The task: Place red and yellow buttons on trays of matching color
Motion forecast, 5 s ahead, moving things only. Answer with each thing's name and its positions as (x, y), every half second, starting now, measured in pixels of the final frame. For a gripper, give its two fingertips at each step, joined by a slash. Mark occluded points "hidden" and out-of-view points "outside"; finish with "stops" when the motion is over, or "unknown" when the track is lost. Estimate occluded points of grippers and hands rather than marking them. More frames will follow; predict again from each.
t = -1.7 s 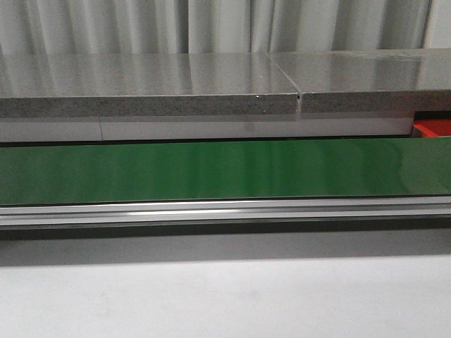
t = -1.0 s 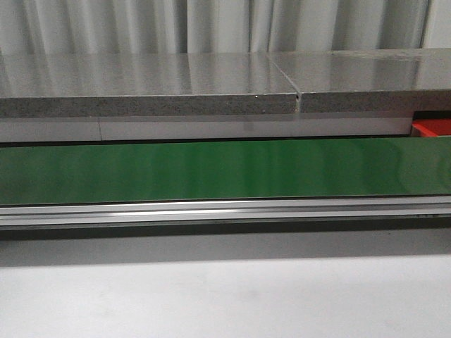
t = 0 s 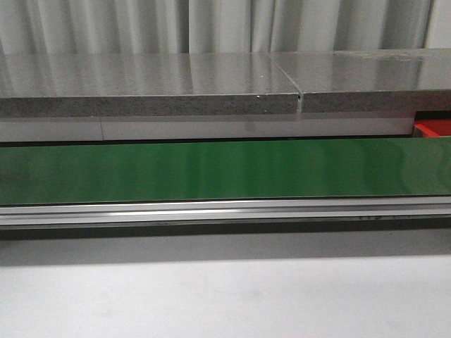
red push button: hidden hidden (5, 159) (17, 149) (39, 146) (69, 145) (96, 145) (123, 144) (150, 144) (178, 143) (206, 142)

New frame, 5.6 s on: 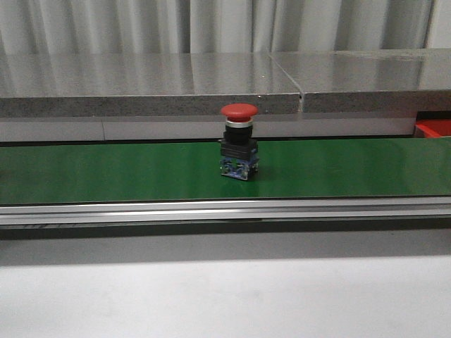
red push button: (240, 142) (267, 141) (295, 141) (320, 140) (347, 139) (375, 139) (401, 138) (422, 127) (433, 118) hidden hidden
yellow push button: hidden hidden (23, 146) (46, 146) (74, 145) (102, 145) (130, 144) (157, 143) (184, 143) (211, 142) (239, 141)
robot's right gripper: outside outside outside outside outside outside (430, 108)/outside (416, 134)/outside (450, 71)/outside outside outside

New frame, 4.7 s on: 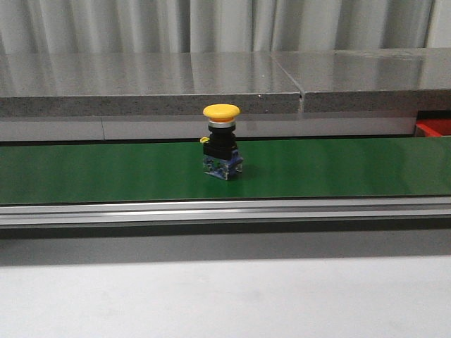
yellow push button: (222, 142) (250, 141) (278, 140) (304, 140) (329, 139) (358, 139) (387, 138) (411, 138) hidden hidden hidden
robot's right gripper: outside outside outside outside outside outside (393, 113)/(439, 108) (391, 127)/(414, 125) outside outside outside

